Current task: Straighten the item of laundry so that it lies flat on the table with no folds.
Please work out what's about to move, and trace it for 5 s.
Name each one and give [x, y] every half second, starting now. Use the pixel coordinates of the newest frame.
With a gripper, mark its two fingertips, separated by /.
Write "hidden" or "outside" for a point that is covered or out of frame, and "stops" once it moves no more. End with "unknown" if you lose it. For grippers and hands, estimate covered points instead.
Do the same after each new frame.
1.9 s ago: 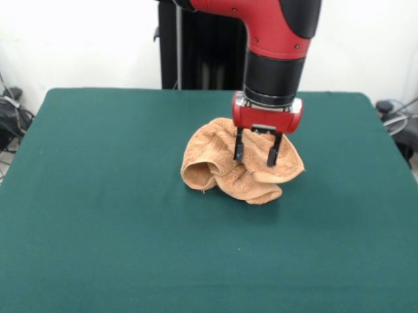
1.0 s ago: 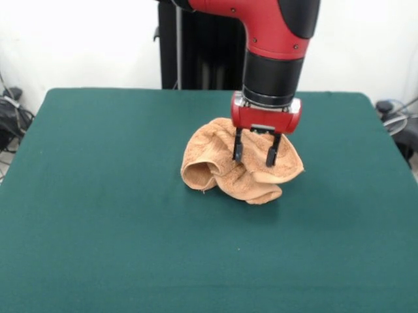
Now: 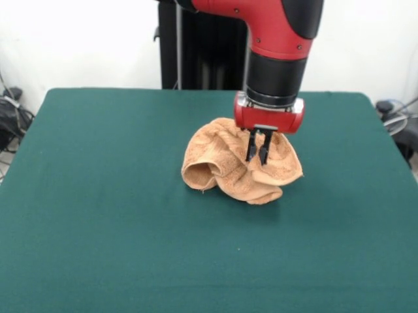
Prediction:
orange towel: [240, 161] [235, 161] [234, 161] [237, 161] [235, 156] [236, 151] [239, 145] [244, 137] [251, 128] [259, 120] [265, 107]
gripper: [260, 164]/[257, 164] [250, 164]/[249, 164] [248, 163]/[248, 163] [258, 153]/[257, 153] [264, 133]/[264, 133] [263, 114]/[263, 114] [265, 98]/[265, 98] [268, 83]/[268, 83] [275, 68]/[274, 68] [284, 57]/[284, 57] [292, 44]/[292, 44]

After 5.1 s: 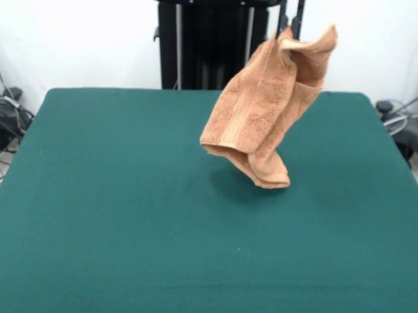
orange towel: [266, 104] [268, 95] [261, 89] [250, 82] [234, 76] [227, 74] [217, 73] [215, 71] [224, 69] [234, 70] [227, 74]
gripper: [292, 41]/[291, 41] [294, 30]/[294, 30] [282, 25]/[282, 25] [271, 19]/[270, 19] [246, 11]/[246, 11] [235, 10]/[235, 10] [223, 10]/[223, 10] [220, 5]/[219, 4] [231, 1]/[230, 1] outside [246, 7]/[246, 7]

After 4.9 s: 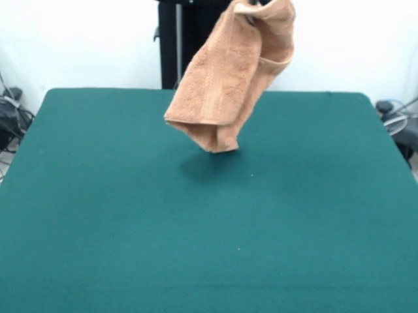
orange towel: [229, 72] [221, 81] [222, 97] [229, 111] [235, 132] [231, 167] [233, 205] [234, 233] [235, 251] [235, 257] [235, 257]
gripper: [252, 2]/[252, 2] [240, 20]/[240, 20] [235, 40]/[235, 40] [244, 61]/[244, 61] [247, 88]/[247, 88] [234, 127]/[234, 127] [238, 166]/[237, 166] [231, 182]/[231, 182] [248, 173]/[208, 164] [246, 157]/[204, 149] [243, 158]/[202, 149]

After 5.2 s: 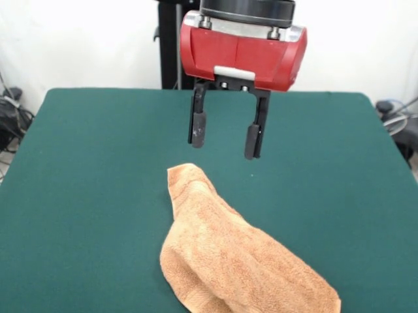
gripper: [245, 159]/[204, 150] [247, 167]/[207, 158] [241, 179]/[203, 170] [231, 178]/[194, 169] [231, 180]/[194, 171] [228, 195]/[194, 187] [226, 207]/[193, 198] [211, 213]/[180, 203] [209, 215]/[179, 206] [211, 215]/[180, 206] [217, 216]/[186, 208]

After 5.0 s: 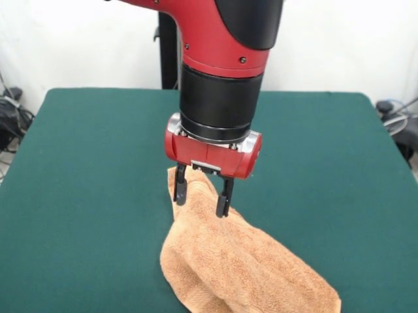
gripper: [218, 217]/[187, 208] [225, 219]/[194, 210] [234, 222]/[203, 215] [238, 222]/[208, 217] [231, 201]/[200, 196] [230, 179]/[200, 174] [235, 181]/[206, 177] [236, 187]/[207, 184] [228, 191]/[199, 188] [227, 199]/[198, 196] [227, 206]/[199, 203]

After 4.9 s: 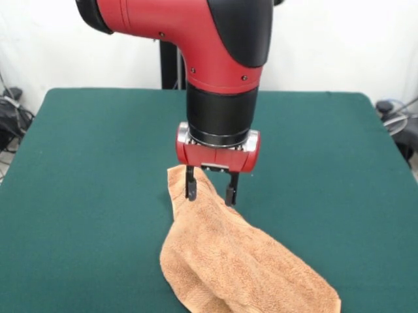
orange towel: [235, 257] [235, 257] [235, 257] [235, 257] [235, 257] [235, 258] [236, 260] [241, 260] [249, 261] [249, 258] [248, 256]
gripper: [226, 205]/[198, 202] [224, 205]/[196, 202] [221, 203]/[193, 200] [218, 203]/[191, 200] [205, 205]/[179, 202] [203, 212]/[178, 209] [203, 216]/[177, 213] [201, 216]/[201, 216] [215, 215]/[214, 214] [217, 205]/[217, 205] [221, 198]/[220, 198]

